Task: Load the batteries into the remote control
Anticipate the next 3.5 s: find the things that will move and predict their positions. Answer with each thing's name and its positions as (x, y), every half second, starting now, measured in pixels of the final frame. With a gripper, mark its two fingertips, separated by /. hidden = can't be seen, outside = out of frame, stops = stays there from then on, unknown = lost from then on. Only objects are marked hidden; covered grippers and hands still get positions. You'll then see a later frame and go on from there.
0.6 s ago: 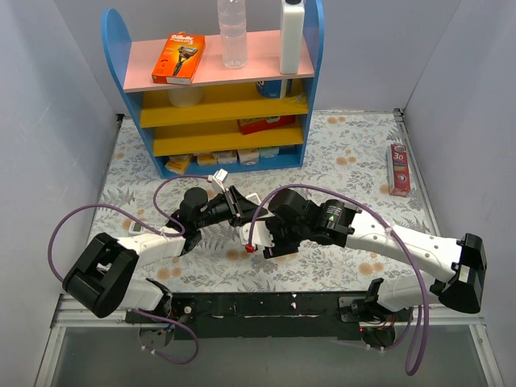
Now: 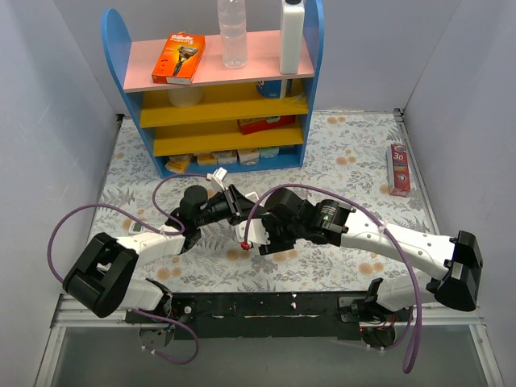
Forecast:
slim white remote control: (252, 207) (251, 203) (250, 203) (231, 209) (224, 210) stops
robot's left gripper: (265, 212)/(267, 210) (264, 210)/(266, 207) (256, 196)/(260, 195) (227, 203)/(233, 203) (215, 204)/(232, 209) (220, 203)/(247, 206) (195, 182)/(223, 170) (159, 181)/(184, 164)
robot's right gripper: (270, 243)/(267, 227) (268, 239)/(265, 224) (268, 246)/(268, 220) (293, 236)/(313, 216) (309, 226)/(336, 218) (318, 219)/(346, 212) (336, 208)/(365, 202) (351, 203)/(382, 199)

